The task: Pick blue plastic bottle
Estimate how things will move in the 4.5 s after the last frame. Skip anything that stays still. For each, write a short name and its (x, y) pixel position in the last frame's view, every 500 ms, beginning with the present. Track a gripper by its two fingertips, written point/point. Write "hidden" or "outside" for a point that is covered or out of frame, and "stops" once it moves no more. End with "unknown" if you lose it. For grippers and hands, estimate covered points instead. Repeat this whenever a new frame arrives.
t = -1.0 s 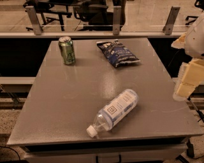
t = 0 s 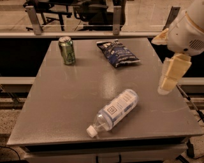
clear plastic bottle with blue label: (114, 112) (114, 112) (114, 112) (114, 112) (114, 112) (114, 112) (114, 112) (115, 108) (116, 100) (119, 86)
robot gripper: (152, 42)/(162, 93) (134, 50)/(152, 102) (116, 58)/(142, 111) (105, 73)/(138, 124) (100, 83)/(138, 130) (101, 92)/(135, 129) (107, 103)/(126, 123) (109, 98)/(126, 117) (111, 90)/(126, 109) (114, 75)/(130, 95)

